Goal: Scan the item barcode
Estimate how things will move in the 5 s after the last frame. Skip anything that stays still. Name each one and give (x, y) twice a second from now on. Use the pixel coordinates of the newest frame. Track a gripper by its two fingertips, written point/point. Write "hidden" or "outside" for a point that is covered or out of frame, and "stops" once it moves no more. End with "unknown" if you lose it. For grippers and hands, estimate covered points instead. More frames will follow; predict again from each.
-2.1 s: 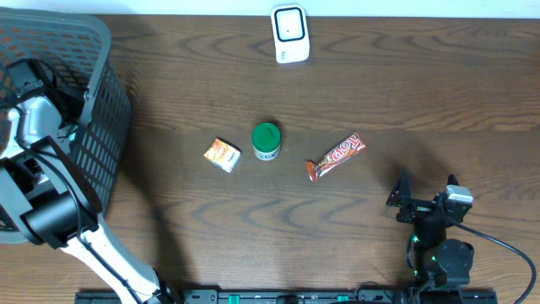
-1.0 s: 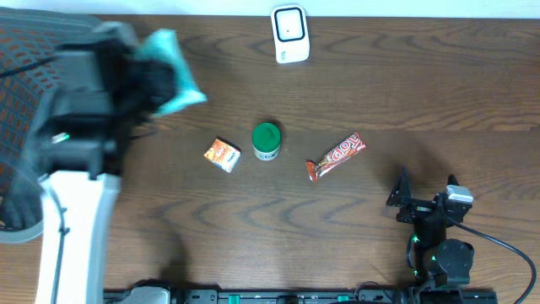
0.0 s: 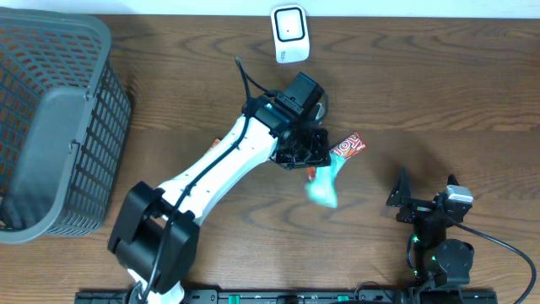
teal packet: (326, 181) (326, 188) (326, 188) (326, 189) (328, 190) (332, 192) (333, 193) (334, 181) (331, 161) (326, 147) (306, 127)
robot's left gripper: (314, 165)/(329, 164) (314, 171)/(332, 169) (299, 171)/(334, 172) (309, 170)/(341, 170) (322, 179)/(334, 178) (318, 180)/(343, 179) (321, 187)/(346, 189) (332, 190)/(334, 190) (328, 154)/(330, 152) (318, 146)/(319, 143) (304, 131)/(304, 128)

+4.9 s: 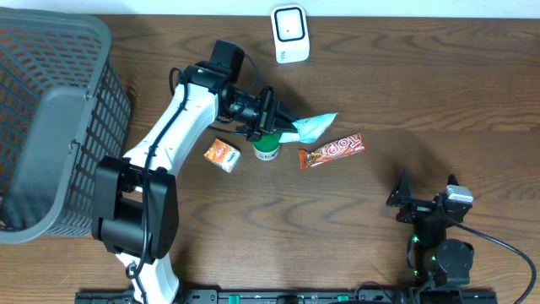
teal packet: (308, 128) (297, 120) (285, 112) (278, 99) (276, 51) (269, 25) (268, 22) (269, 22) (270, 22) (268, 23) (278, 21)
robot's left gripper: (303, 131)/(304, 128) (290, 118)/(290, 115) (272, 107)/(273, 104) (265, 108)/(266, 105) (270, 58)/(271, 56) (264, 16)/(265, 15) (260, 27)/(260, 26) (268, 23)/(268, 22) (266, 29)/(267, 28) (266, 32)/(266, 31) (275, 30)/(276, 29)

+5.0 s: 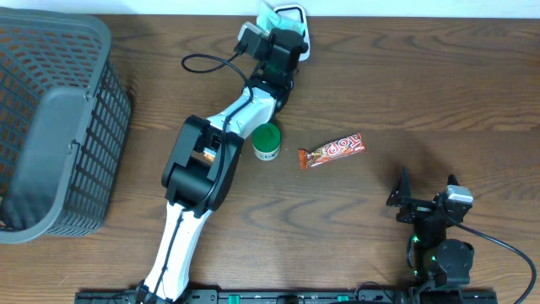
teal packet: (278, 21) (278, 18) (274, 23) (267, 34) (255, 73) (232, 108) (212, 91) (220, 92) (223, 92) (230, 89) (262, 80)
robot's left gripper: (275, 30)/(276, 29) (277, 24)/(278, 23) (269, 27)/(270, 26) (269, 25)/(270, 24) (233, 68)/(235, 67) (292, 105)/(293, 105) (212, 87)/(241, 71) (213, 97)/(233, 70) (215, 97)/(230, 69) (218, 89)/(219, 87) (257, 76)/(258, 74)
robot's right gripper: (402, 168)/(447, 175) (402, 168)/(447, 175) (402, 168)/(447, 175) (402, 168)/(447, 175) (402, 168)/(447, 175) (405, 167)/(450, 174) (382, 182)/(423, 185) (373, 181)/(411, 182) (369, 182)/(406, 184) (367, 182)/(405, 182) (402, 159)/(453, 157)

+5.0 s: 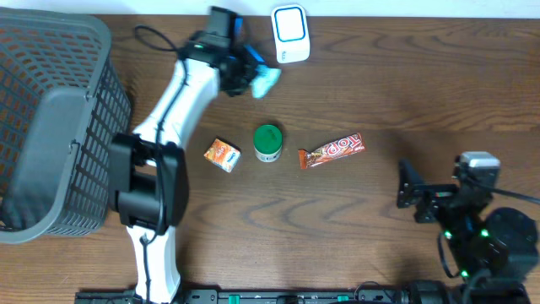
teal packet: (262, 80) (370, 133) (386, 161) (386, 159) (386, 159) (386, 159) (386, 159) (401, 162) (452, 168) (481, 171) (484, 170)
robot's left gripper: (257, 76)/(258, 74) (367, 121)/(370, 121) (384, 161)/(391, 161) (363, 140)/(404, 145) (264, 81)/(318, 80) (139, 90)/(197, 72) (94, 110)/(153, 85) (95, 111)/(154, 87) (95, 113)/(154, 88) (95, 116)/(154, 90) (95, 117)/(154, 92)
robot's right gripper: (402, 159)/(453, 157) (427, 170)/(484, 172) (426, 174)/(477, 182) (431, 170)/(482, 181) (396, 136)/(439, 153) (378, 138)/(416, 144) (376, 157)/(397, 159) (392, 161)/(392, 161) (466, 165)/(467, 165) (490, 163)/(493, 165) (480, 142)/(512, 172)

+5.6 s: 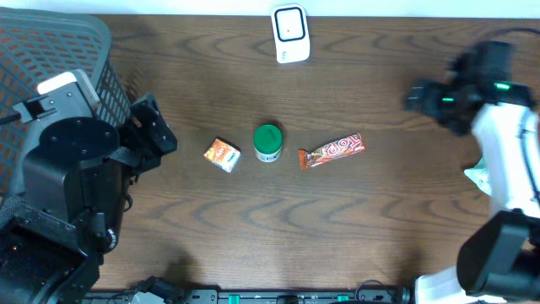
white jar with green lid: (267, 143) (267, 143) (267, 143) (267, 143) (268, 143) (270, 150) (273, 158) (277, 155) (280, 152) hidden hidden
robot's left gripper: (90, 126)/(149, 100) (81, 140)/(139, 111) (67, 164)/(124, 133) (66, 172)/(124, 141) (65, 177)/(124, 147) (65, 181)/(124, 151) stops
robot's right gripper: (398, 101)/(435, 116) (302, 123)/(342, 123) (261, 110)/(302, 114) (249, 129)/(287, 139) (254, 142)/(287, 150) (258, 150)/(281, 154) (270, 168)/(295, 169) (266, 159)/(291, 165) (263, 157)/(287, 163) (265, 102)/(289, 102) (261, 41)/(285, 37)

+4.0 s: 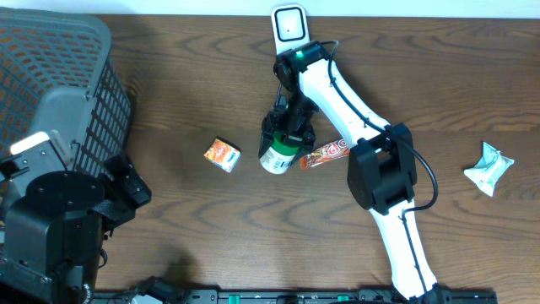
white jar with green lid: (280, 152) hidden hidden hidden hidden hidden hidden (494, 94) (493, 116) stops
robot's right gripper: (263, 157)/(287, 163) (265, 102)/(289, 102) (261, 41)/(285, 37) (271, 13)/(295, 7) (287, 21)/(310, 16) (342, 26)/(369, 26) (456, 58)/(479, 72) (501, 82)/(522, 99) (482, 110)/(504, 128) (503, 77)/(538, 105) (379, 89)/(420, 101)

